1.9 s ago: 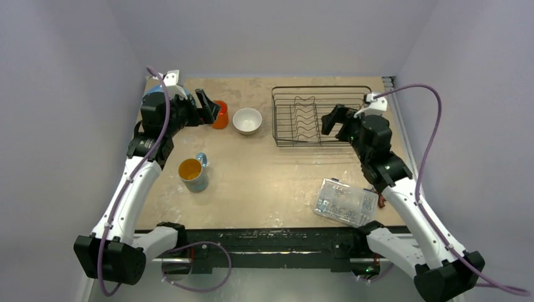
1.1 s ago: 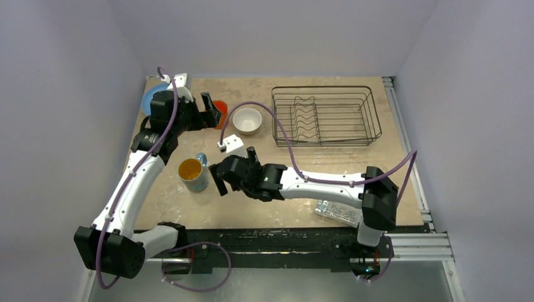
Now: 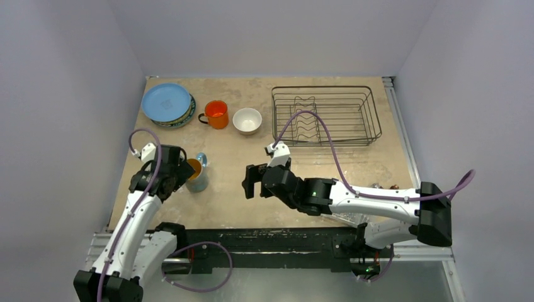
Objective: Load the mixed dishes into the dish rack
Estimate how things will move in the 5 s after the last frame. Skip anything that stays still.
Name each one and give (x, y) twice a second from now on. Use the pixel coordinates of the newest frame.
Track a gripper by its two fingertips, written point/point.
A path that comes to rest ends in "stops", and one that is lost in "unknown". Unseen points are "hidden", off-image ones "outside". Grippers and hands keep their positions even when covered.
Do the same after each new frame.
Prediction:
blue patterned mug: (194, 174) (199, 176) (208, 147) (238, 126) (251, 144) (256, 150) (256, 150) (266, 143) (294, 125) (347, 95) (362, 88)
robot's left gripper: (172, 188)/(188, 173) (186, 183)/(186, 182) (191, 144)/(192, 144) (228, 123)/(229, 124) (244, 135)/(245, 135) (246, 136)/(246, 137) (250, 138)/(251, 139) (247, 134)/(253, 142) (216, 113)/(241, 127) (209, 112)/(234, 123) (210, 113)/(235, 123)
robot's right gripper: (242, 184)/(266, 178) (245, 183)/(268, 178) (252, 178)/(277, 174) (261, 175)/(285, 175) (262, 176)/(269, 179) (261, 160)/(257, 167) (262, 164)/(258, 169) (260, 165)/(259, 167) (285, 154)/(285, 155) (333, 108)/(335, 110) (348, 102)/(351, 104)

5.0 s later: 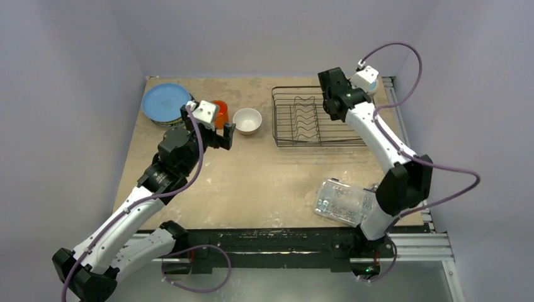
blue patterned mug: (363, 88) (349, 101) (359, 101) (358, 102) (358, 105) stops
robot's left gripper: (210, 113)/(235, 123) (211, 114)/(236, 125) (212, 114)/(237, 125) (214, 114)/(238, 124) (211, 113)/(235, 123) (210, 113)/(234, 121) (214, 116)/(237, 125) (218, 120)/(239, 119) (229, 128)/(242, 122) (236, 131)/(242, 129) (241, 129)/(241, 129)
robot's right gripper: (349, 103)/(351, 105) (338, 119)/(340, 120) (347, 113)/(349, 115) (344, 111)/(349, 115) (334, 107)/(353, 118) (324, 118)/(346, 126) (317, 127)/(338, 134) (312, 128)/(331, 135) (312, 130)/(331, 136) (307, 130)/(327, 136) (300, 132)/(320, 137)

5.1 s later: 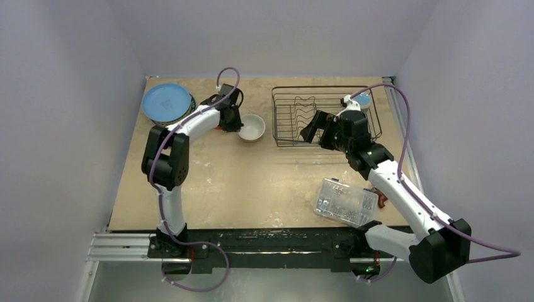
small white bowl: (251, 128) (252, 108) (262, 110) (271, 116) (276, 120) (281, 124) (290, 123) hidden hidden hidden hidden
robot's left gripper: (239, 129)/(239, 129) (234, 105)/(234, 105) (256, 114)/(256, 114) (265, 119)/(265, 119) (270, 123)/(270, 123) (268, 124)/(273, 122) (257, 122)/(269, 119) stops
robot's right gripper: (301, 132)/(321, 137) (286, 134)/(302, 137) (270, 130)/(284, 130) (269, 120)/(287, 125) (273, 124)/(284, 128) (278, 128)/(287, 132) (312, 116)/(322, 124) (339, 126)/(353, 131) (340, 121)/(355, 124) (337, 117)/(351, 117) (333, 123)/(347, 121)

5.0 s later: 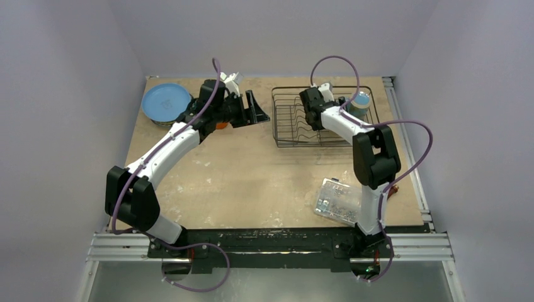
robot's left gripper: (256, 121)/(269, 118) (256, 121)/(269, 119) (256, 121)/(269, 118) (257, 121)/(269, 118) (257, 121)/(269, 118) (254, 120)/(266, 117) (232, 111)/(248, 111) (219, 111)/(236, 116) (221, 113)/(231, 116) (223, 118)/(226, 119) (229, 119)/(229, 119)
robot's right gripper: (333, 124)/(349, 121) (327, 121)/(349, 119) (319, 120)/(342, 121) (321, 119)/(340, 123) (333, 132)/(338, 134) (327, 124)/(338, 128) (321, 122)/(339, 128) (320, 127)/(338, 133) (320, 128)/(337, 134) stops

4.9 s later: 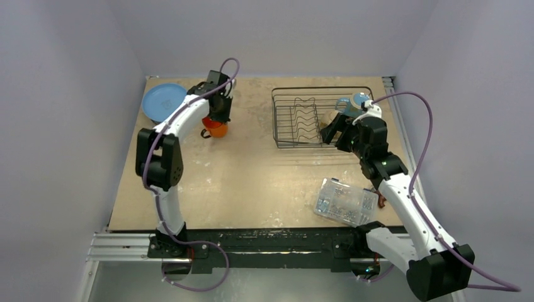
orange mug: (214, 125) (255, 105) (287, 124) (297, 130) (336, 119) (349, 121) (356, 127) (358, 130) (358, 133) stops
robot's left gripper: (227, 122)/(227, 122) (255, 102)/(255, 102) (282, 122)/(282, 122) (289, 128)/(289, 128) (268, 118)/(281, 120) (256, 128)/(271, 131) (258, 129)/(272, 132) stops
robot's right gripper: (321, 131)/(339, 136) (273, 149)/(287, 143) (270, 143)/(280, 140) (286, 147)/(287, 147) (325, 136)/(326, 137) (349, 140)/(349, 141) (349, 133)/(350, 134) (348, 137)/(348, 138) (347, 139)/(348, 141) (345, 132)/(352, 144) (337, 121)/(349, 131)

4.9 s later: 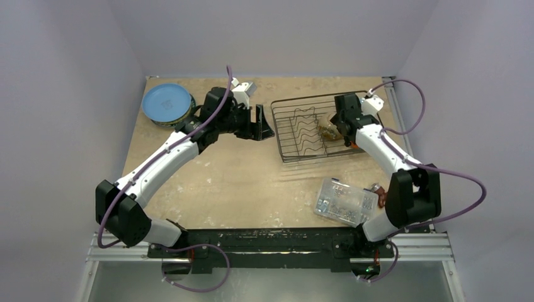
blue plate: (166, 102) (166, 102) (166, 102) (166, 102) (166, 102) (166, 102) (166, 101) (166, 94) (167, 88) (215, 87) (252, 110)
robot's left gripper: (260, 131)/(274, 134) (259, 132)/(274, 135) (260, 133)/(274, 135) (241, 125)/(257, 127) (191, 121)/(207, 113) (175, 123)/(181, 112) (158, 126)/(162, 115) (161, 124)/(161, 122) (157, 117)/(157, 117) (185, 92)/(185, 92) (229, 116)/(229, 116)
robot's right gripper: (340, 122)/(352, 133) (316, 120)/(319, 121) (319, 118)/(323, 120) (297, 124)/(313, 124) (298, 127)/(315, 125) (298, 125)/(315, 122) (299, 126)/(315, 123) (299, 126)/(315, 123) (300, 124)/(316, 121) (304, 123)/(321, 120) (300, 129)/(315, 126)

